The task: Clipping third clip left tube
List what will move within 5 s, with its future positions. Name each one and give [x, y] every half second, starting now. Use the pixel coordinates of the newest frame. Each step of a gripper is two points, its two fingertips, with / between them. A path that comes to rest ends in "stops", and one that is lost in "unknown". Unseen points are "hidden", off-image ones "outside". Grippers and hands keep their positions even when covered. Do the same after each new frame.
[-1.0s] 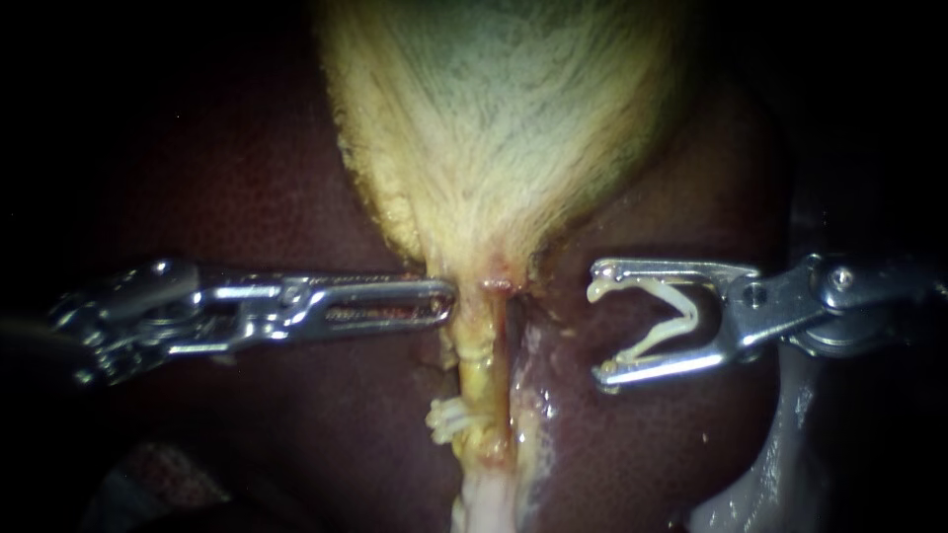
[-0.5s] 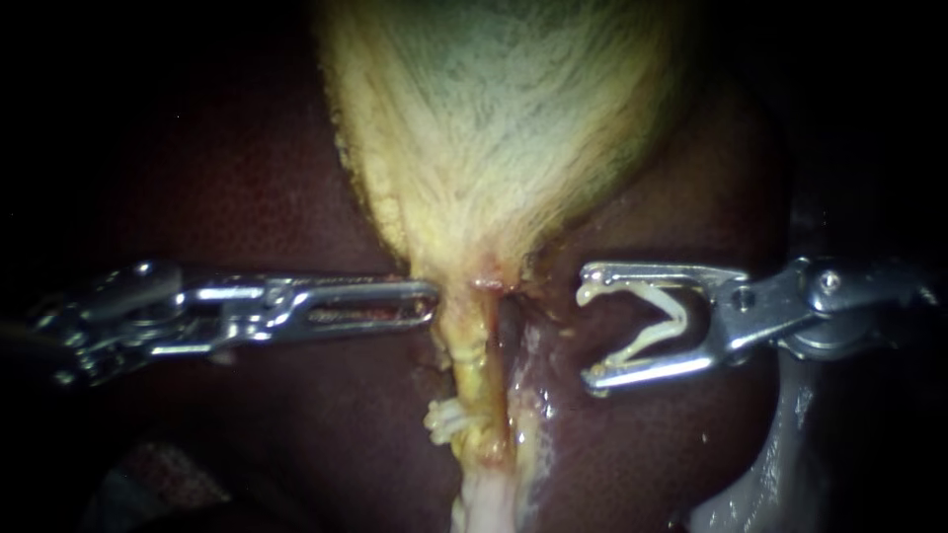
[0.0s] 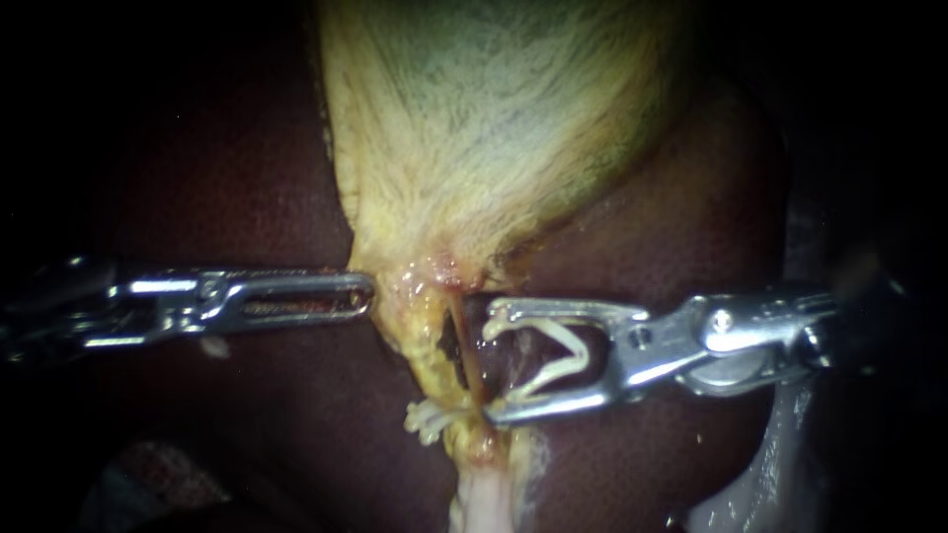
white surgical clip: [539, 358] [490, 357] [488, 366] [486, 376] [492, 383] [481, 378] [462, 383] [436, 405] [432, 407] [429, 394] [427, 381]
right gripper: [487, 308]/[486, 416] [447, 315]/[443, 407] [447, 325]/[442, 413] [446, 334]/[440, 419] [449, 342]/[442, 429] [438, 338]/[433, 423] [431, 346]/[416, 424] [395, 368]/[394, 449] [388, 370]/[392, 451] [385, 357]/[387, 436] [382, 347]/[380, 420]

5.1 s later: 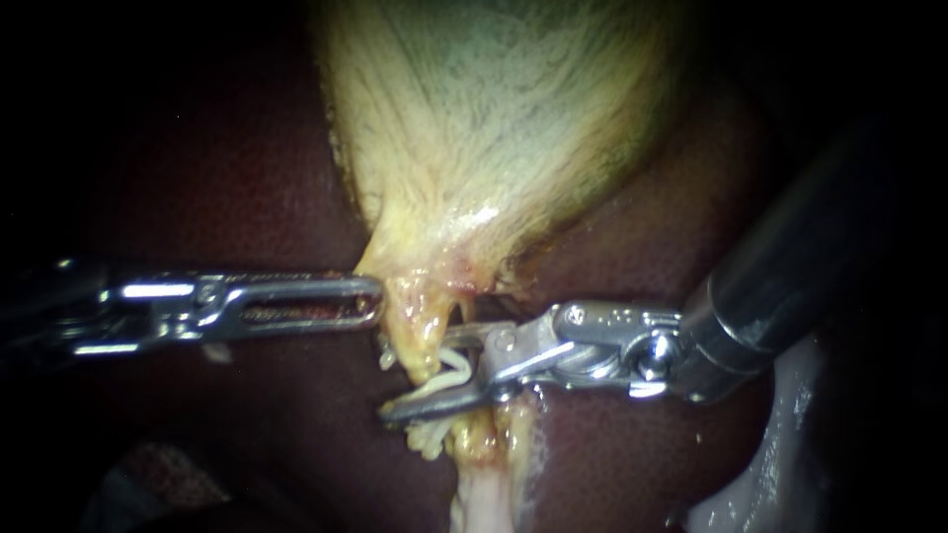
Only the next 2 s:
white surgical clip: [427, 379] [425, 373] [425, 370] [424, 366] [424, 357]
right gripper: [382, 345]/[379, 417] [381, 345]/[378, 409] [379, 343]/[378, 404] [378, 342]/[376, 398] [379, 344]/[377, 377]

